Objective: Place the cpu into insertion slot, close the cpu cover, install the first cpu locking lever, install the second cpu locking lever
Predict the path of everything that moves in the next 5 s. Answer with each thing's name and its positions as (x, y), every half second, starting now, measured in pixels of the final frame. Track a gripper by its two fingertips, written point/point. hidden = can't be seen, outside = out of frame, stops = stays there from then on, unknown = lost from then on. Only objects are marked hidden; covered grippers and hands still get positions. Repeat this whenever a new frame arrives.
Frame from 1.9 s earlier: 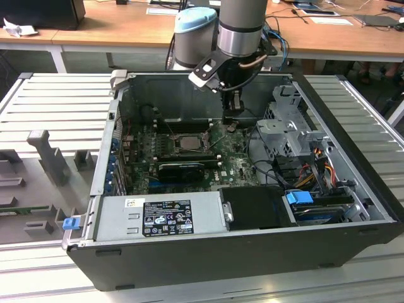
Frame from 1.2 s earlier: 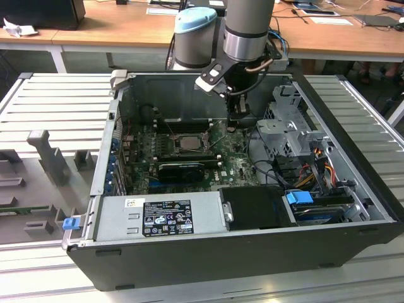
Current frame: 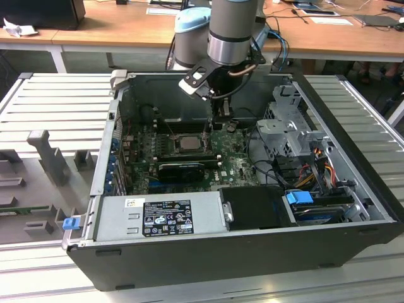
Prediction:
metal cpu socket cover: (205, 133) (195, 140) (191, 143) stops
gripper: (216, 130)/(216, 130) (205, 132)/(205, 132) (201, 136)/(201, 136) (198, 138)/(197, 138) (193, 138)/(193, 138) stops

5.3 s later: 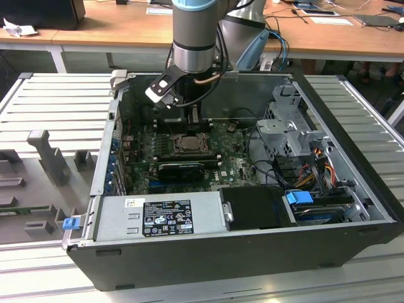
gripper: (191, 136)/(191, 136) (191, 131)/(191, 131) (191, 126)/(191, 126) stops

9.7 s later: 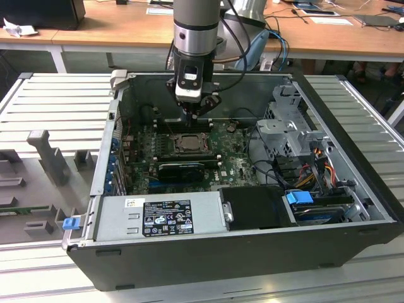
gripper: (191, 126)/(191, 126) (191, 126)/(191, 126) (191, 126)/(191, 126) (191, 126)/(191, 126) (191, 126)/(191, 126) (191, 126)/(191, 126) (191, 126)/(191, 126) (189, 126)/(189, 126) (185, 126)/(184, 126) (178, 126)/(178, 126) (169, 127)/(169, 127)

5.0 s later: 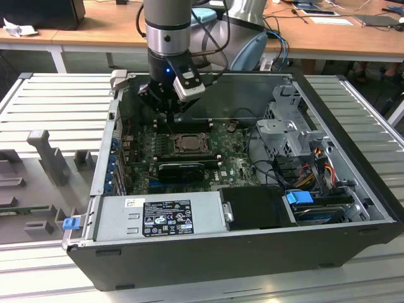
thin metal cpu locking lever: (167, 126) (167, 126) (167, 126) (167, 126) (167, 126) (167, 126) (172, 126) (176, 127) (181, 127) (185, 128) (187, 128)
gripper: (169, 127)/(169, 127) (163, 127)/(163, 127) (159, 126)/(159, 126) (158, 125)/(157, 125) (157, 124)/(157, 124) (156, 123)/(156, 123) (157, 122)/(157, 122) (160, 121)/(159, 121) (165, 121)/(165, 121) (172, 121)/(172, 121) (174, 121)/(174, 121)

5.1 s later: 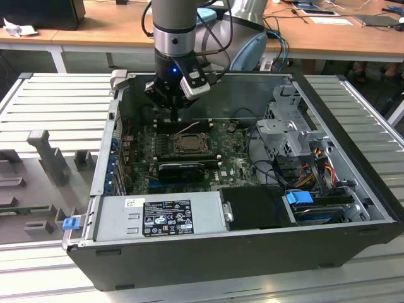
gripper: (174, 121)/(174, 121) (176, 121)/(175, 121) (178, 122)/(178, 122) (181, 124)/(181, 124) (188, 125)/(188, 125) (189, 125)/(189, 125) (191, 126)/(191, 126) (193, 127)/(193, 127) (195, 128)/(195, 128) (196, 129)/(196, 129) (196, 131)/(196, 131)

